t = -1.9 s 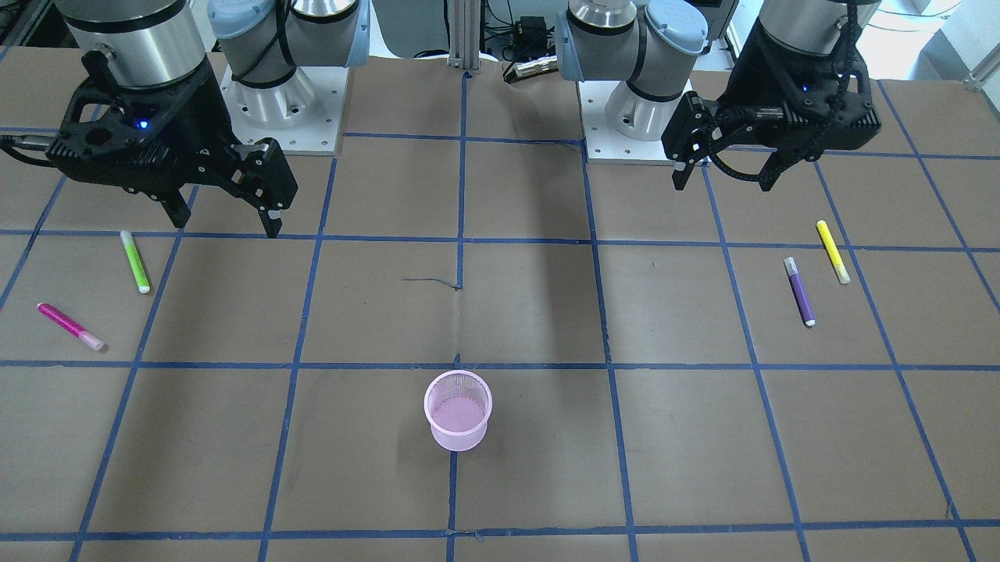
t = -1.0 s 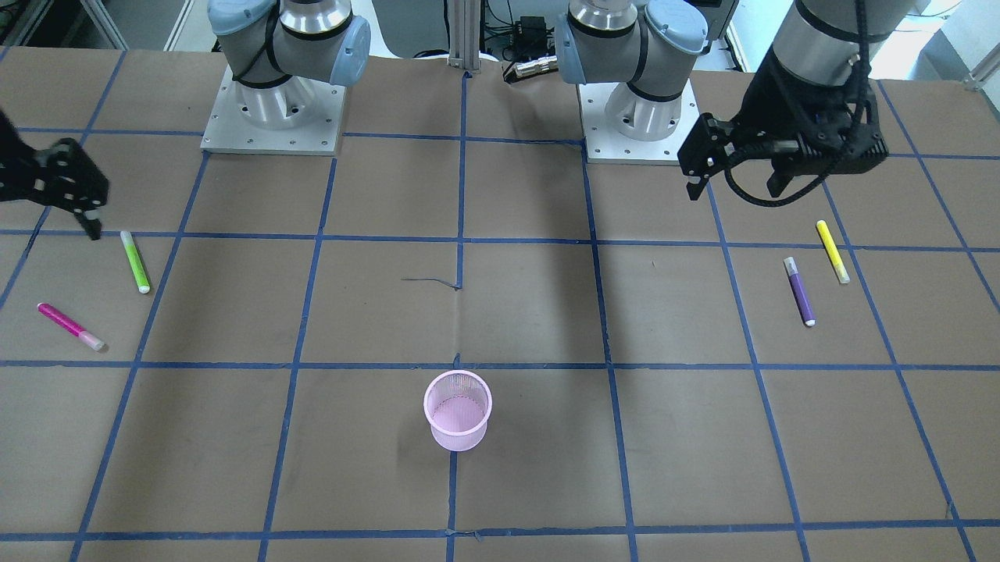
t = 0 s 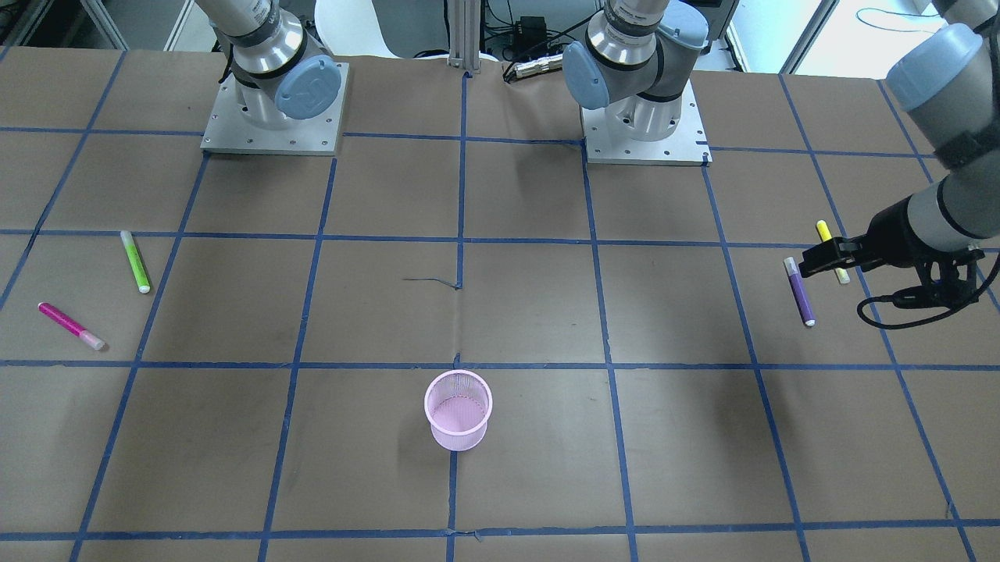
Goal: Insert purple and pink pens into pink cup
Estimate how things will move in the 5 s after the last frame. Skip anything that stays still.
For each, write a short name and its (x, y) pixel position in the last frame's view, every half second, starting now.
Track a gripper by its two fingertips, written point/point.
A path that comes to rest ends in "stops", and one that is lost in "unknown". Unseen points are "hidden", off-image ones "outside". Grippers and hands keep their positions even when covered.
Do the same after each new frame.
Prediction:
pink pen: (70, 326) (70, 326) (70, 326) (70, 326) (70, 326) (70, 326) (72, 326) (68, 322) (58, 312) (47, 302) (159, 298)
robot's left gripper: (857, 267)/(802, 272) (869, 293)/(819, 290) (848, 305)/(802, 301) (836, 310)/(795, 307) (827, 310)/(786, 308) (822, 310)/(783, 309) (810, 313)/(793, 312) (807, 314)/(799, 314) (817, 315)/(808, 315) (821, 316)/(812, 315) (828, 316)/(818, 316)
robot's right gripper: outside (10, 296)/outside (46, 295)/(9, 340) (59, 291)/(24, 334) (59, 300)/(38, 327) (60, 303)/(43, 325) (55, 308)/(42, 324) (48, 311)/(40, 320) outside (19, 271)/(7, 282) (204, 274)/(194, 285)

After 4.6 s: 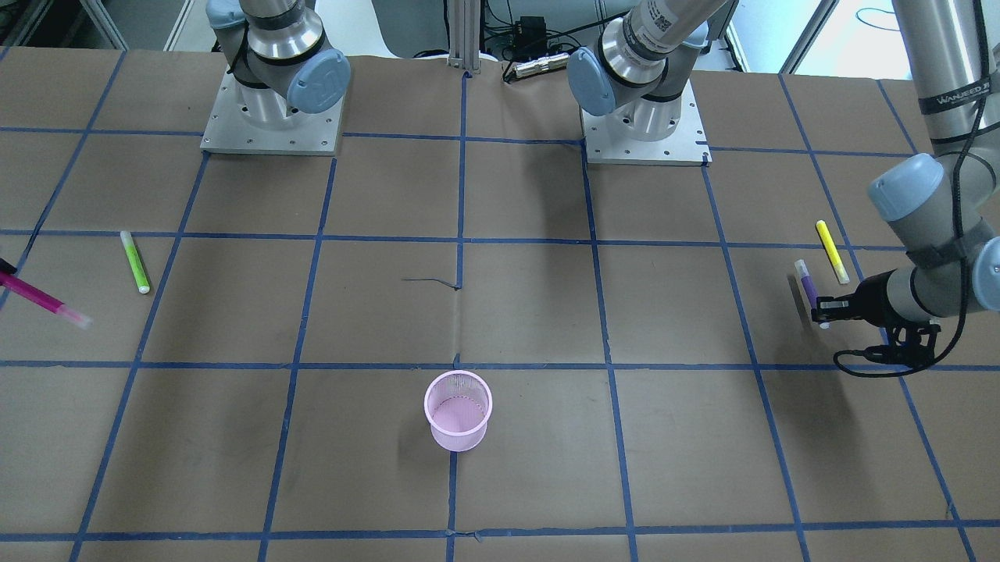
pink pen: (44, 300) (201, 297) (368, 345) (410, 366) (425, 381) (444, 398) (458, 408) (469, 415) stops
purple pen: (812, 293) (817, 295) (832, 298) (838, 300) (842, 302) (845, 304) (838, 329) (807, 358) (675, 386) (572, 389) (536, 397)
robot's left gripper: (822, 316)/(813, 316) (831, 315)/(821, 315) (845, 319)/(835, 318) (849, 322)/(839, 321) (855, 324)/(844, 322) (858, 324)/(847, 322) (872, 333)/(861, 332) (834, 379)/(820, 376) (692, 401)/(677, 398) (566, 405)/(552, 403) (509, 412)/(495, 410)
robot's right gripper: (59, 265)/(47, 276) (259, 286)/(249, 297) (363, 318)/(354, 329) (388, 329)/(380, 339) (399, 342)/(392, 353) (408, 349)/(396, 366) (394, 321)/(349, 373) (284, 282)/(199, 315) (279, 265)/(193, 279) (289, 225)/(206, 230) (288, 220)/(206, 216)

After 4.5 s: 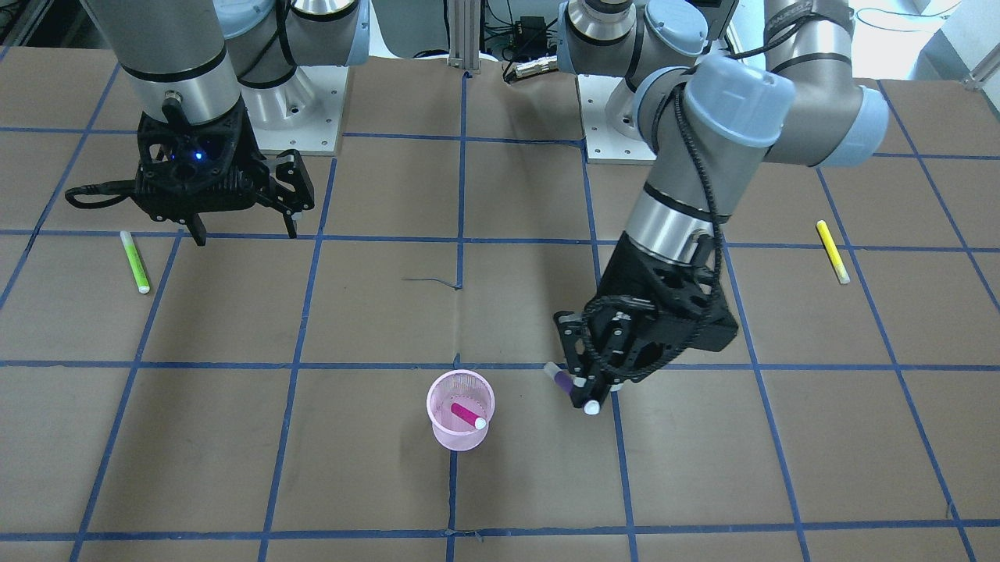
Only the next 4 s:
purple pen: (572, 389) (536, 397) (500, 405) (471, 410) (460, 410) (450, 409) stops
robot's left gripper: (566, 405)/(552, 403) (509, 412)/(495, 410) (487, 427)/(473, 425) (472, 432)/(459, 429) (470, 424)/(457, 422) (490, 424)/(442, 416) (592, 391)/(511, 380) (732, 279)/(652, 273) (736, 208)/(661, 208)

